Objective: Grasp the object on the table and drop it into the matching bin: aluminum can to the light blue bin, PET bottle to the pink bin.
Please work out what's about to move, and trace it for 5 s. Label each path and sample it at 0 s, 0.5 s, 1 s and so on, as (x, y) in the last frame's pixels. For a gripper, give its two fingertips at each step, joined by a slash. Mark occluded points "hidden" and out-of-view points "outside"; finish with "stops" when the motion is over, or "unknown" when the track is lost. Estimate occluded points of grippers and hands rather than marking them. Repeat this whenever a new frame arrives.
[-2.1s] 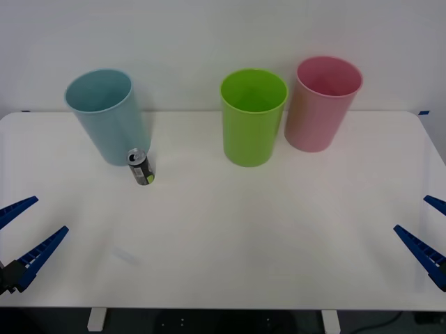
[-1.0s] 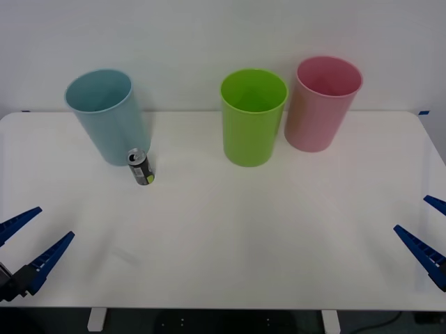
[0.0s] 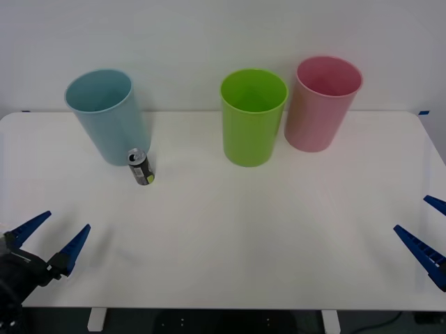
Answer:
black aluminum soda can: (141, 167) (141, 167) (141, 167) (141, 167) (141, 167) (141, 167) (140, 167) (139, 167) (135, 167) (130, 166) (118, 159)
robot's left gripper: (87, 225)/(50, 213) (104, 213)/(70, 203) (122, 199)/(89, 191) (133, 188)/(102, 181) (145, 177)/(113, 172) (155, 168)/(124, 164) (158, 165)/(127, 161) (150, 164)/(137, 162) (145, 164)/(144, 164) (139, 163)/(137, 163) (126, 153)/(124, 153)

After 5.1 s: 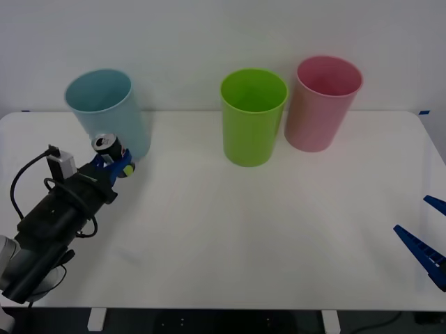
black aluminum soda can: (114, 156) (88, 120) (65, 79) (61, 63) (70, 57) (78, 51) (88, 61) (102, 88) hidden hidden hidden
robot's left gripper: (122, 149)/(121, 148) (99, 114)/(97, 114) (75, 73)/(73, 73) (69, 56)/(67, 56) (76, 50)/(73, 50) (87, 44)/(84, 44) (89, 44)/(86, 44) (102, 47)/(74, 43) (109, 51)/(69, 48) (97, 70)/(59, 66) (74, 114)/(39, 101)

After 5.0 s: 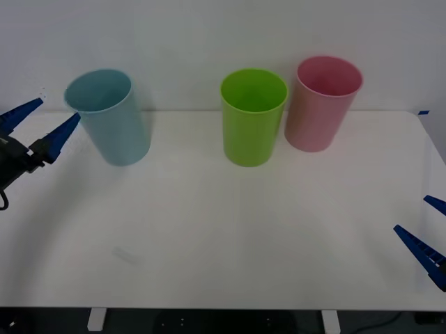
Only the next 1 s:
robot's left gripper: (74, 114)/(39, 101) (46, 171)/(11, 147) (42, 212)/(10, 183)

